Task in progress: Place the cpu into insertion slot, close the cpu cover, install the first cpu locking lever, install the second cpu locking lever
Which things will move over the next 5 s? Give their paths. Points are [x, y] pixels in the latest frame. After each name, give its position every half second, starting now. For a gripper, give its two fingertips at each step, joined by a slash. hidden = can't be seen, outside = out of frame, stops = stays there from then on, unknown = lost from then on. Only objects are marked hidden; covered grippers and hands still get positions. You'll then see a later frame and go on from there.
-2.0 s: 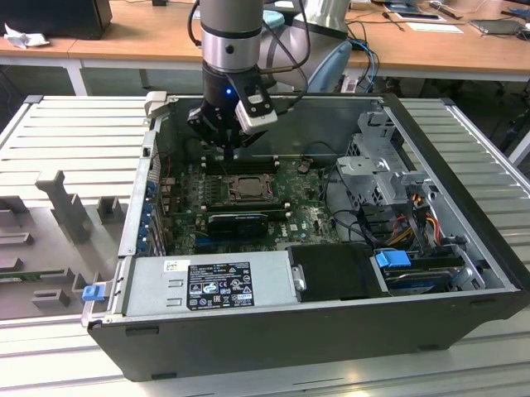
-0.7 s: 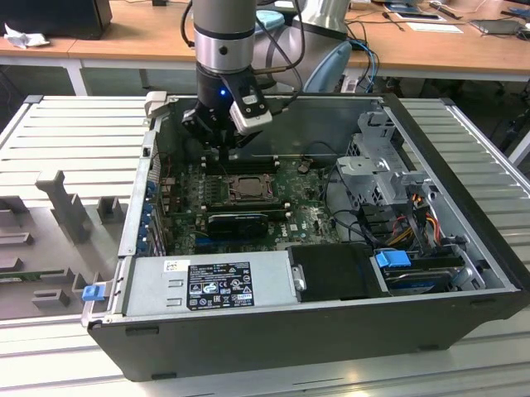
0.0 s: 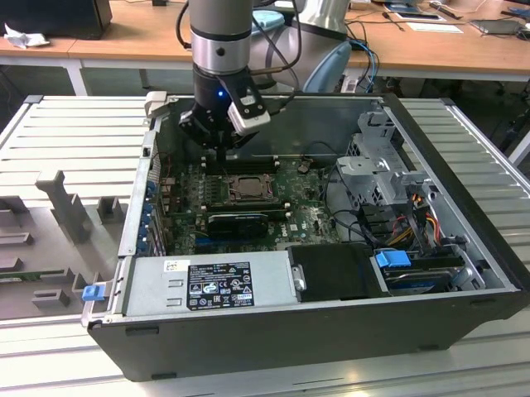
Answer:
gripper: [221, 166]/[221, 166] [216, 165]/[216, 165] [209, 164]/[208, 164] [207, 159]/[207, 159] [208, 157]/[207, 157] [213, 157]/[213, 157] [214, 157]/[214, 157] [216, 157]/[216, 157] [220, 157]/[220, 157] [224, 157]/[223, 157] [227, 157]/[227, 157]

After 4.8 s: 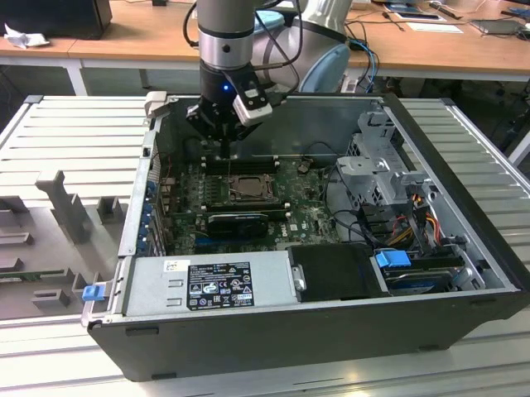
metal cpu locking lever: [229, 167] [235, 168] [241, 168] [245, 169] stops
gripper: [226, 157]/[225, 157] [233, 157]/[232, 157] [242, 157]/[242, 157] [243, 155]/[243, 155] [244, 157]/[244, 157] [245, 160]/[245, 160] [248, 164]/[248, 164] [249, 166]/[249, 166] [250, 167]/[250, 167] stops

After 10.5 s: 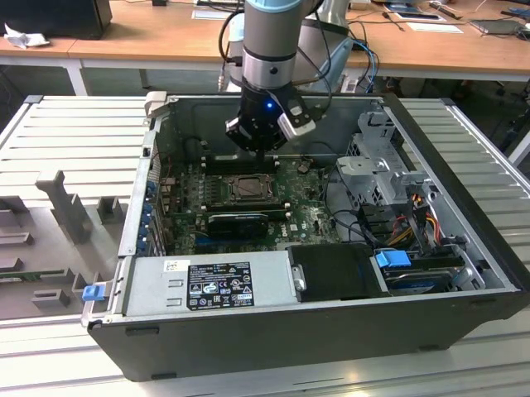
gripper: [259, 164]/[259, 164] [259, 159]/[259, 159] [260, 162]/[260, 162] [261, 171]/[261, 171] [262, 176]/[262, 176] [261, 180]/[261, 180] [261, 184]/[260, 184] [261, 189]/[261, 189] [256, 189]/[256, 189] [253, 190]/[253, 190] [243, 193]/[242, 193]

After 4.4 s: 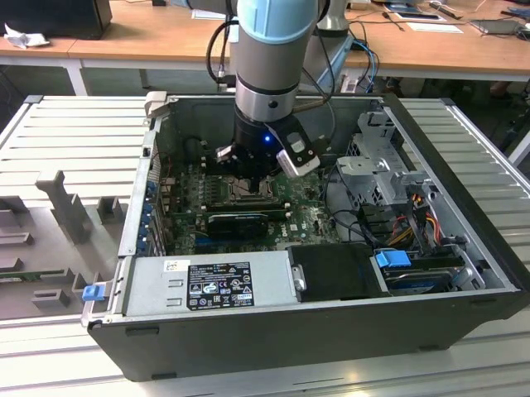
gripper: [254, 190]/[253, 190] [246, 193]/[245, 193] [240, 198]/[240, 198] [236, 201]/[236, 201] [232, 201]/[232, 201] [231, 201]/[230, 201] [230, 201]/[229, 201] [228, 203]/[228, 203] [228, 200]/[228, 200] [228, 191]/[227, 191] [233, 190]/[233, 190]

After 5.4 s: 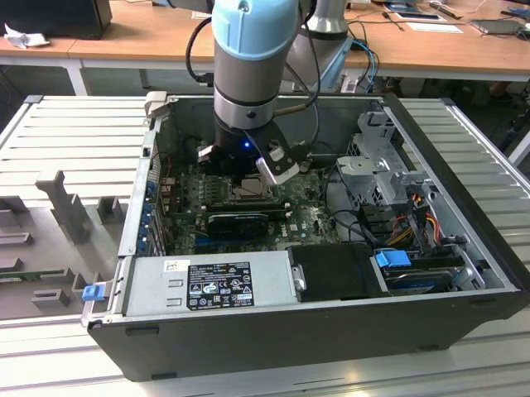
metal cpu locking lever: [249, 191] [249, 191] [249, 192] [248, 194] [248, 195] [248, 198] [248, 199] stops
gripper: [237, 185]/[236, 185] [241, 179]/[241, 179] [245, 181]/[245, 181] [246, 187]/[245, 187] [240, 190]/[240, 190] [238, 195]/[238, 195] [235, 198]/[234, 198] [234, 200]/[234, 200] [233, 201]/[233, 201] stops

